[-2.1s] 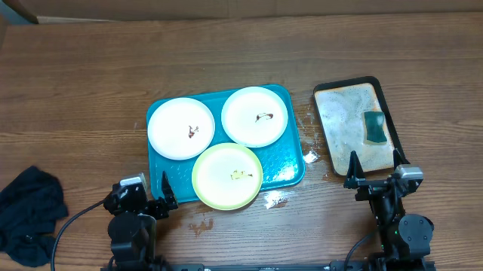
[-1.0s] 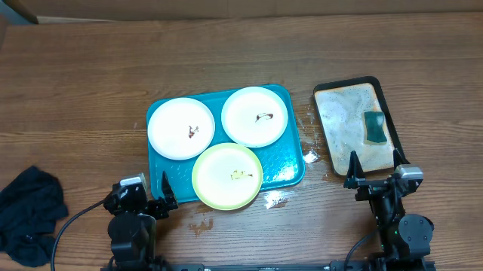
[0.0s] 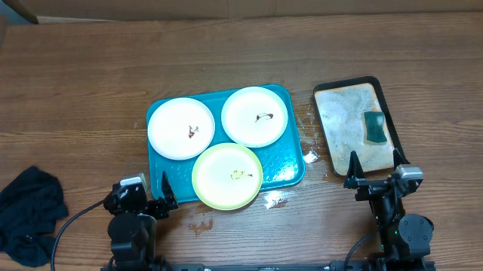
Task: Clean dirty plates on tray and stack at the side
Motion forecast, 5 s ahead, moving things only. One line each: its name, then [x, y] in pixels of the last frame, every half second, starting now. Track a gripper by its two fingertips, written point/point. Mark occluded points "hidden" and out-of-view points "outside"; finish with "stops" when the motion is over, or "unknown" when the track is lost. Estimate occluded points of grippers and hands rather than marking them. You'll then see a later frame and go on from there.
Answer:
robot's right gripper: [353, 152]/[393, 150] [353, 152]/[393, 150] [352, 153]/[391, 152] [351, 145]/[392, 144] [340, 119]/[379, 119] [334, 130]/[372, 131] [335, 154]/[373, 157] [336, 135]/[371, 141] [361, 103]/[402, 111] [360, 89]/[399, 97] [354, 112]/[389, 120]

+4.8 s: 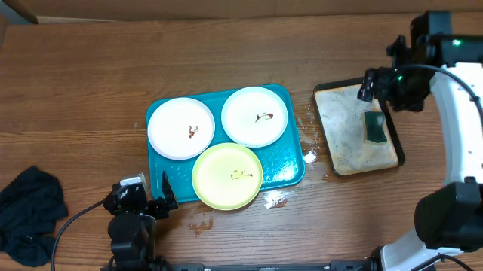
green and yellow sponge: [375, 127] [375, 127] [375, 127] [375, 127] hidden hidden hidden hidden [371, 120] [367, 119] [365, 117]
robot's right gripper: [359, 98]/[390, 104] [357, 126]/[386, 135] [354, 122]/[379, 127] [357, 125]/[383, 128] [359, 127]/[387, 129] [356, 135]/[380, 137] [354, 128]/[384, 131] [366, 126]/[377, 127] [371, 125]/[372, 126] [366, 124]/[367, 124] [366, 119]/[366, 119]

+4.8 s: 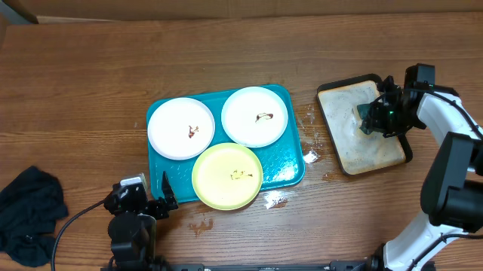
green and yellow sponge: [365, 119] [365, 115] [365, 112] [363, 114] [357, 117] [357, 118] [356, 120] stops
robot's left gripper: [124, 183]/[162, 174] [124, 183]/[162, 174] [125, 175]/[166, 168] [123, 178]/[163, 168] [159, 160]/[192, 152] [169, 158]/[191, 152] [177, 154]/[196, 150] [183, 119]/[190, 117] [220, 119]/[230, 119] [220, 109]/[228, 108] [212, 108]/[226, 106]
robot's right gripper: [364, 124]/[365, 124] [365, 117]/[366, 117] [365, 117]/[365, 117] [364, 118]/[364, 118] [357, 122]/[358, 122] [356, 124]/[357, 124] stops

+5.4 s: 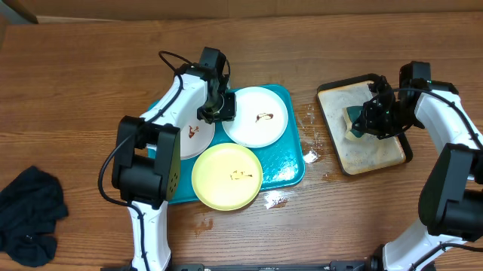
green and yellow sponge: [354, 123] [349, 121] [314, 102] [265, 101] [257, 111] [251, 120] [256, 124] [273, 126] [284, 122] [282, 106] [263, 106]
white plate with brown smear: [255, 117] [260, 118] [260, 118] [260, 118] [261, 119] [264, 120] stops
robot's left gripper: [223, 119]/[231, 118] [229, 119]/[229, 119] [229, 120]/[229, 120] [230, 120]/[230, 120] [230, 120]/[230, 120] [233, 121]/[233, 121] stops
robot's right gripper: [354, 128]/[355, 128] [349, 128]/[350, 128] [311, 108]/[311, 108] [252, 109]/[252, 109] [261, 113]/[262, 113] [244, 122]/[245, 122] [253, 130]/[253, 130] [277, 128]/[277, 128] [290, 124]/[290, 124] [285, 98]/[285, 99] [260, 106]/[260, 106]

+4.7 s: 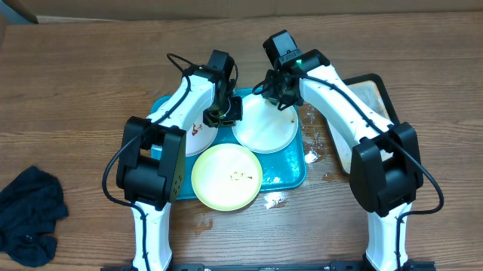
green and yellow sponge: [275, 95] [254, 113] [253, 123] [256, 123] [262, 116] [268, 109] [263, 117] [245, 126] [247, 127] [281, 118] [281, 113]
white plate with brown smear: [265, 122] [265, 122] [259, 121] [256, 121] [256, 121] [255, 121] [255, 120] [254, 119] [254, 119] [259, 118] [260, 117]
robot's left gripper: [233, 125]/[233, 125] [234, 124]/[234, 124] [225, 127]/[225, 127] [224, 128]/[224, 128] [224, 128]/[224, 128] [222, 128]/[222, 128] [222, 126]/[222, 126] [222, 124]/[222, 124] [221, 124]/[221, 124] [226, 126]/[226, 126] [226, 126]/[226, 126]
robot's right gripper: [276, 96]/[277, 96] [252, 120]/[253, 120] [250, 128]/[250, 128] [277, 127]/[277, 127] [284, 118]/[285, 118] [268, 98]/[269, 98] [267, 123]/[267, 123] [241, 129]/[242, 129] [247, 131]/[248, 131] [286, 121]/[287, 121] [284, 114]/[284, 114]

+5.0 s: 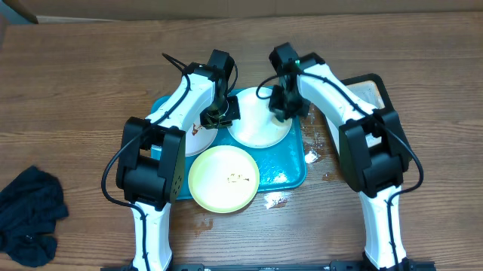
green and yellow sponge: [281, 113] [281, 81] [311, 86] [335, 90] [338, 90] [341, 89] [362, 91] [382, 104] [376, 112] stops
white plate with brown smear: [260, 117] [257, 120] [250, 108] [240, 99] [220, 105] [216, 102] [213, 85] [221, 76] [225, 72] stops
robot's left gripper: [226, 126]/[226, 126] [224, 127]/[224, 127] [223, 114]/[223, 114] [208, 95]/[208, 95] [186, 97]/[186, 97] [200, 88]/[200, 88] [195, 79]/[195, 79] [213, 64]/[213, 64] [212, 62]/[212, 62] [213, 61]/[213, 61] [217, 63]/[217, 63]
robot's right gripper: [284, 114]/[284, 114] [283, 80]/[284, 80] [312, 90]/[312, 90] [341, 89]/[341, 89] [342, 88]/[342, 88] [342, 89]/[342, 89] [372, 92]/[372, 92] [384, 106]/[384, 107] [380, 111]/[380, 111] stops

